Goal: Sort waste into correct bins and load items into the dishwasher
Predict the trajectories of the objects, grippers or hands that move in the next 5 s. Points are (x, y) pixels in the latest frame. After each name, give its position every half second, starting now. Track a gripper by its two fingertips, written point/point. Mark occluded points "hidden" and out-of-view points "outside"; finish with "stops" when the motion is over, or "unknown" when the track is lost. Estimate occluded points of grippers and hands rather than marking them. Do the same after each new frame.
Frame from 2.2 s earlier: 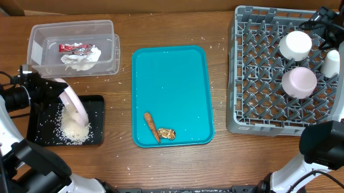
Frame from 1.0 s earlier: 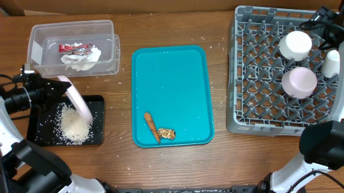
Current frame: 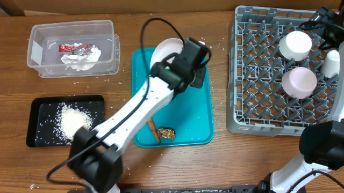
pale pink plate: (169, 59) (168, 80) (167, 83) (167, 83) (167, 83) (167, 83) (167, 83) (177, 72) (256, 32) (289, 19) (283, 25)
robot's left gripper: (192, 71)/(192, 71) (180, 78)/(196, 81) (126, 46)/(155, 40) (66, 67)/(91, 50) stops
robot's right gripper: (315, 24)/(342, 42) (315, 24)/(342, 42) (315, 24)/(342, 42) (295, 27)/(318, 46) (199, 57)/(225, 55) (187, 80)/(205, 76) (184, 82)/(195, 80) (192, 79)/(192, 79) (300, 23)/(300, 23) (320, 23)/(321, 23) (305, 26)/(305, 26)

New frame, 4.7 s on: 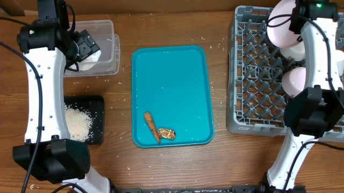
pale pink plate: (286, 23) (280, 27) (276, 31) stops
orange carrot: (152, 127) (152, 127) (152, 127) (152, 127) (152, 127) (152, 127) (152, 127) (152, 127) (153, 127) (154, 127) (139, 118)
robot's left gripper: (66, 67)/(91, 49) (66, 67)/(91, 49) (66, 67)/(91, 49) (66, 67)/(91, 49) (66, 67)/(91, 49) (66, 67)/(91, 49) (69, 68)/(93, 51) (140, 105)/(165, 98) (142, 128)/(164, 116) (148, 125)/(158, 119) (146, 126)/(150, 124)
robot's right gripper: (315, 27)/(315, 27) (293, 25)/(303, 25) (250, 25)/(283, 27) (182, 91)/(207, 86) (166, 121)/(187, 107) (246, 51)/(274, 61) (309, 54)/(329, 76) (297, 49)/(315, 73) stops

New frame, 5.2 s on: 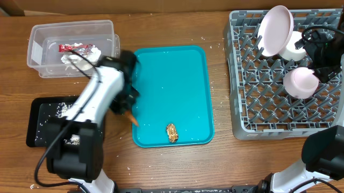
orange carrot: (127, 113) (70, 120) (71, 127) stops
brown granola piece: (172, 133) (172, 133) (172, 133) (172, 133) (172, 133) (172, 133) (168, 129) (164, 125) (116, 95) (68, 108) hidden
robot's left gripper: (125, 114)/(128, 111) (63, 122)/(65, 118) (64, 134)/(75, 115) (157, 107)/(182, 104) (162, 128)/(187, 124) (164, 135)/(185, 132) (165, 137)/(180, 134) (160, 127)/(169, 125) (107, 96)/(115, 92) (64, 111)/(70, 104) (70, 122)/(80, 110)

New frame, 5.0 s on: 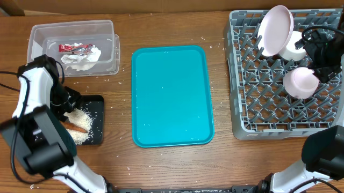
robot's left gripper: (70, 122)/(80, 110) (65, 111)/(78, 97) (79, 132)/(94, 108) (85, 135)/(100, 111) (90, 140)/(105, 118) (91, 141)/(106, 119) (91, 142)/(106, 119) (91, 142)/(106, 119) (91, 142)/(106, 119) (91, 142)/(106, 119) (91, 127)/(113, 109)
robot's right gripper: (297, 49)/(315, 73) (297, 49)/(315, 73) (296, 42)/(313, 65) (266, 64)/(295, 81) (254, 86)/(289, 98) (263, 77)/(297, 87) (242, 94)/(268, 93) (243, 108)/(269, 106) (241, 111)/(269, 107) stops

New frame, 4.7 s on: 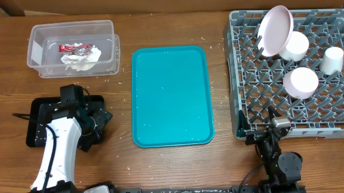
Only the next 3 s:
robot's left gripper: (91, 143)/(107, 120) (92, 116)/(117, 104) (95, 117)/(121, 111) (94, 114)/(121, 112) stops

